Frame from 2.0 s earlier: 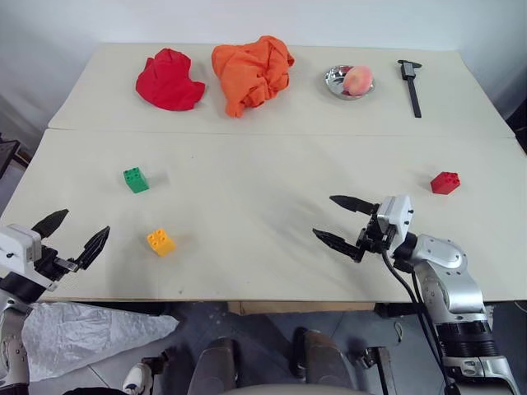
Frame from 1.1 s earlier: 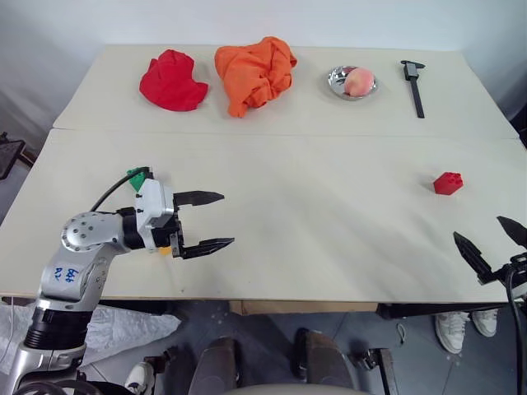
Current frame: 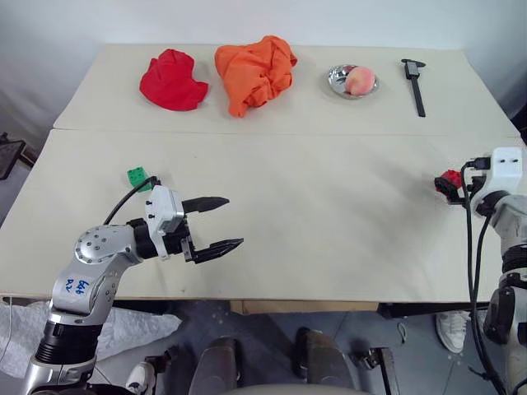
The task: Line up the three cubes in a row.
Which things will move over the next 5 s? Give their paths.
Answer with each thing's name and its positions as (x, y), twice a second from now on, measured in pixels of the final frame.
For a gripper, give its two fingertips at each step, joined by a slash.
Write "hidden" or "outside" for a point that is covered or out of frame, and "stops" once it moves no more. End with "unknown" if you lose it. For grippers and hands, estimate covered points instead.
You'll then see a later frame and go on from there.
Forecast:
red toy block: (449, 182) (446, 180) (351, 212) (344, 216) (338, 214) (343, 217) (342, 217) (345, 218) stops
green toy block: (139, 179) (139, 179) (142, 179) (138, 179) (130, 183) (138, 180) (136, 182) (140, 179) (141, 176) (188, 180) (254, 190)
left gripper: (230, 201)/(244, 239) (231, 196)/(245, 235) (222, 196)/(236, 235) (213, 199)/(227, 238) (161, 187)/(184, 221) (56, 255)/(93, 264) (80, 195)/(119, 199) (122, 174)/(156, 170) (128, 176)/(151, 174) (178, 175)/(192, 183) (248, 175)/(252, 197)
right gripper: (455, 175)/(435, 179) (453, 174)/(436, 181) (349, 201)/(344, 222) (343, 204)/(338, 225) (340, 175)/(342, 212) (306, 198)/(305, 242) (321, 203)/(315, 244) (317, 207)/(312, 248) (313, 211)/(307, 251) (337, 212)/(327, 250) (371, 212)/(356, 248)

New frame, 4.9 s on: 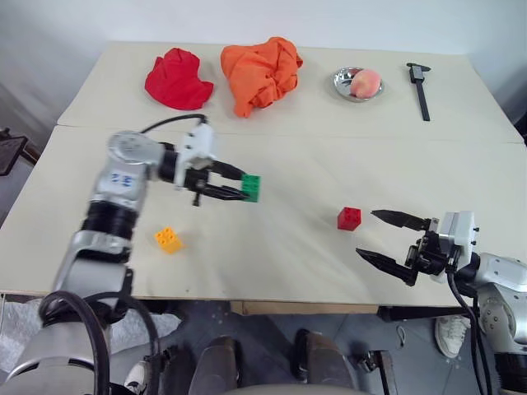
green toy block: (250, 188) (267, 198) (283, 207) (290, 213) (294, 214) (294, 214) (294, 214) (294, 214) (297, 214) stops
yellow toy block: (168, 239) (166, 240) (164, 241) (161, 244) (165, 242) (165, 242) (169, 238) (212, 215) (246, 208) stops
left gripper: (246, 175)/(250, 196) (256, 176)/(257, 201) (266, 176)/(263, 205) (218, 178)/(224, 211) (117, 224)/(144, 251) (128, 238)/(153, 264) (166, 225)/(181, 247) (214, 205)/(220, 224) (249, 198)/(251, 217) (255, 198)/(258, 216) (235, 181)/(236, 212)
right gripper: (371, 212)/(356, 249) (372, 209)/(357, 245) (373, 206)/(359, 241) (345, 205)/(336, 243) (304, 213)/(304, 261) (314, 228)/(316, 273) (336, 235)/(335, 276) (350, 231)/(346, 272) (358, 231)/(350, 271) (362, 235)/(353, 275) (362, 227)/(354, 266)

